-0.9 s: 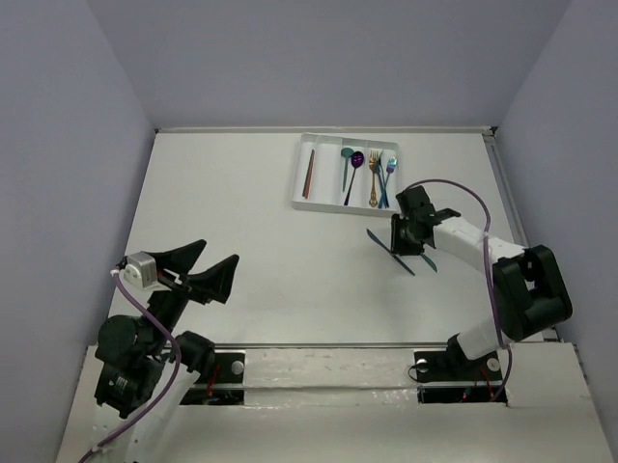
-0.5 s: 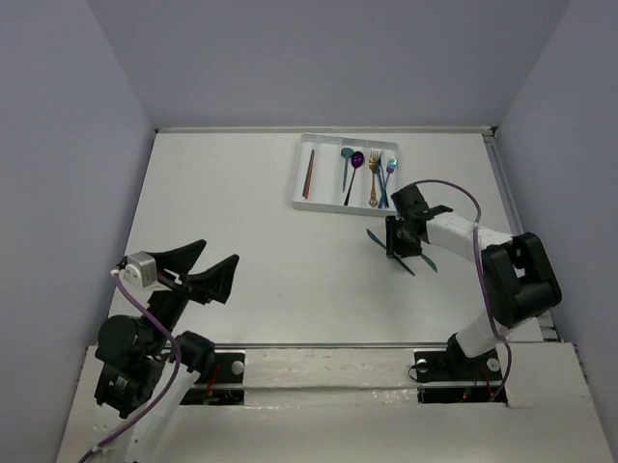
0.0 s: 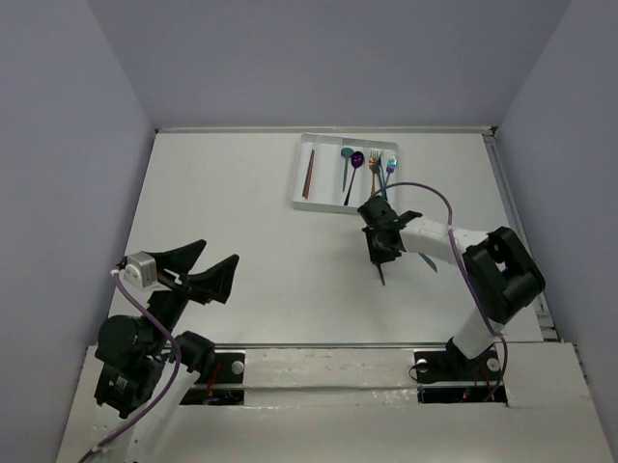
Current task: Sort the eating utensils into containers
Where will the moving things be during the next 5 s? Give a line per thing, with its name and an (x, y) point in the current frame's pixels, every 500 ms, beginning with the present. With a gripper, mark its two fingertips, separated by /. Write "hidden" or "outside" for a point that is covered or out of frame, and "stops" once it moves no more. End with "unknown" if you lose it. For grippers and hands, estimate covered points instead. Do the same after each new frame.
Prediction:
blue knife: (375, 254) (349, 265) (299, 185) (319, 162) (322, 173) stops
right gripper: (373, 261)/(379, 262) (349, 272)/(354, 272) (299, 199)/(305, 202) (317, 174)/(322, 177) (320, 173)/(330, 176) (395, 217)/(409, 222) (402, 235)/(415, 240) (396, 232)/(405, 234) (380, 245)/(387, 242) (381, 244)/(395, 247) (389, 246)/(404, 251)

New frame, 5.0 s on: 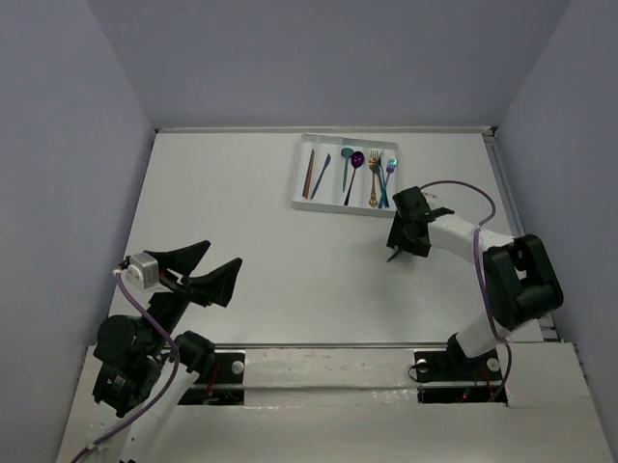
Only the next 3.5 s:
teal knife: (411, 241) (410, 235) (396, 203) (329, 169) (322, 166) (328, 174) stops
left gripper: (210, 242)/(241, 259) (210, 242)/(241, 259) (211, 241)/(243, 258) (218, 238)/(251, 252) (218, 236)/(251, 248) (214, 233)/(248, 244) (201, 230)/(237, 240) (184, 219)/(222, 231)
right gripper: (388, 246)/(404, 251) (399, 246)/(407, 250) (388, 218)/(395, 222) (327, 182)/(332, 185) (319, 175)/(327, 178) (331, 177)/(350, 178) (401, 205)/(433, 199) (435, 225)/(465, 223)

